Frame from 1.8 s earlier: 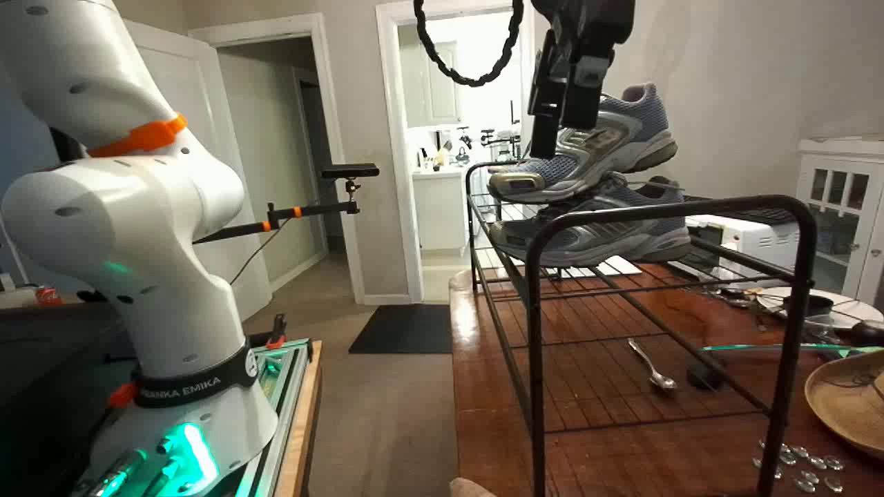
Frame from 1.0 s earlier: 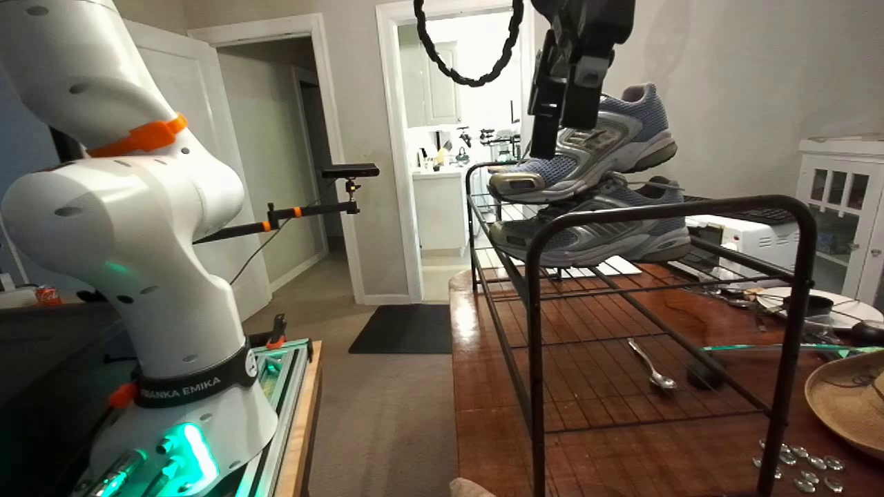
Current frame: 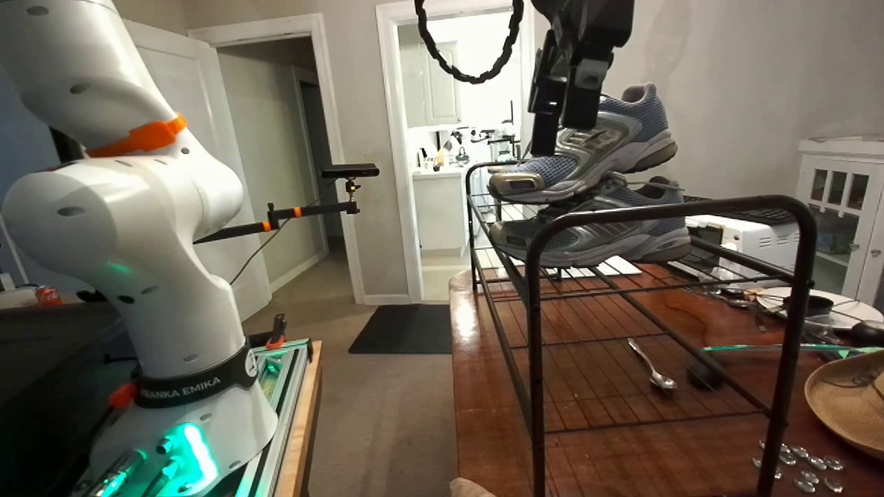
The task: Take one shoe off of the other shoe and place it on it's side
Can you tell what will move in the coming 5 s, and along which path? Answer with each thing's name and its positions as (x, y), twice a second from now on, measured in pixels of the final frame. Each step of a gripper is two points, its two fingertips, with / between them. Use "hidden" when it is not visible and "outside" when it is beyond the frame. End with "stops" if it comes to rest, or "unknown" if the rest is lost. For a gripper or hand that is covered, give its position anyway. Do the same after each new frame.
blue and gray sneaker: (591, 149) (591, 149) (591, 149) (587, 153) (567, 172) (548, 191) (536, 203) stops
gripper: (580, 128)/(544, 155) (582, 100)/(545, 114) (571, 103)/(536, 99) (596, 118)/(556, 106) (596, 122)/(552, 111) (579, 151)/(544, 141) (563, 162)/(550, 158) (576, 160)/(539, 150) (570, 162)/(526, 156) (638, 135)/(585, 147) (667, 138)/(610, 152)

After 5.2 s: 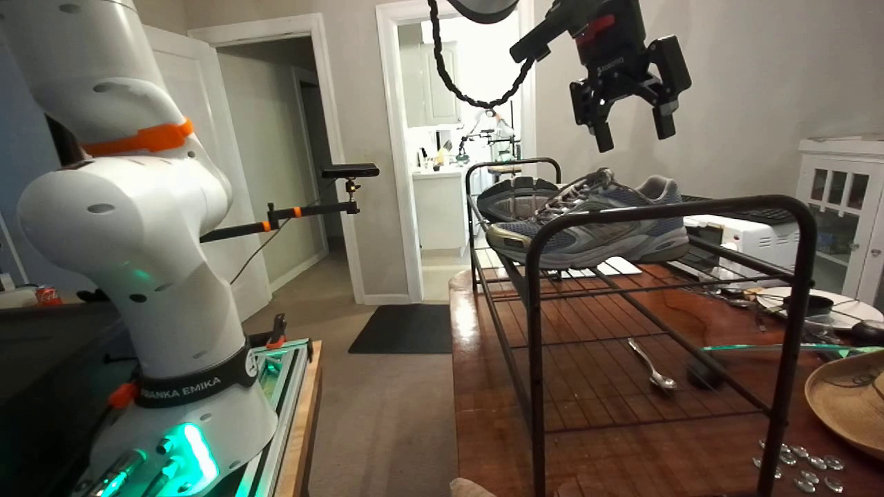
gripper: (667, 138)/(610, 152) (646, 129)/(596, 141) (600, 139)/(559, 146) (569, 159)/(532, 160) (564, 174)/(526, 179) (579, 171)/(537, 186) (582, 166)/(541, 187) (571, 162)/(535, 188) (548, 165)/(519, 186) (549, 172)/(525, 185) (563, 172)/(536, 186)

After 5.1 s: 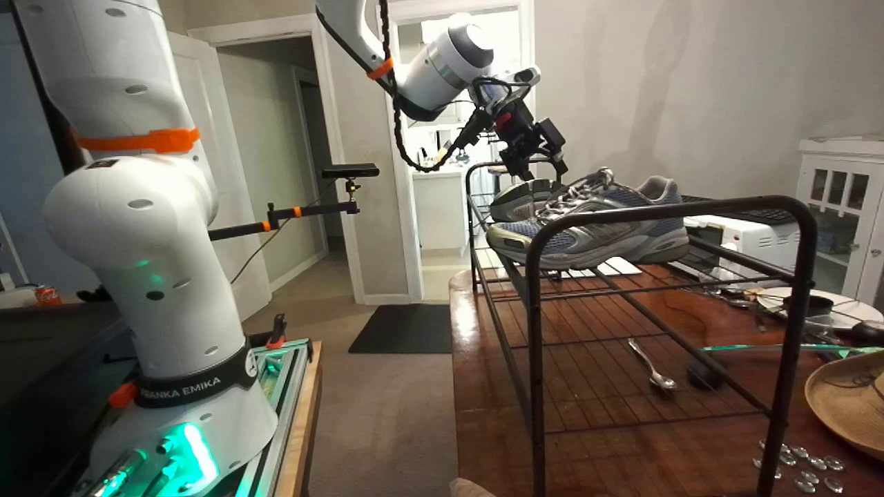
blue and gray sneaker: (544, 204) (544, 204) (545, 204) (545, 202) (544, 196) (539, 192) (533, 188) (542, 188) (554, 195) stops
gripper: (564, 172)/(536, 187) (573, 172)/(544, 193) (583, 171)/(554, 196) (590, 179)/(575, 193) (594, 176)/(588, 181) (591, 173)/(588, 176) (575, 177)/(572, 178) (581, 173)/(578, 173) (591, 179)/(582, 179) (607, 162)/(585, 165) (602, 137)/(581, 148)

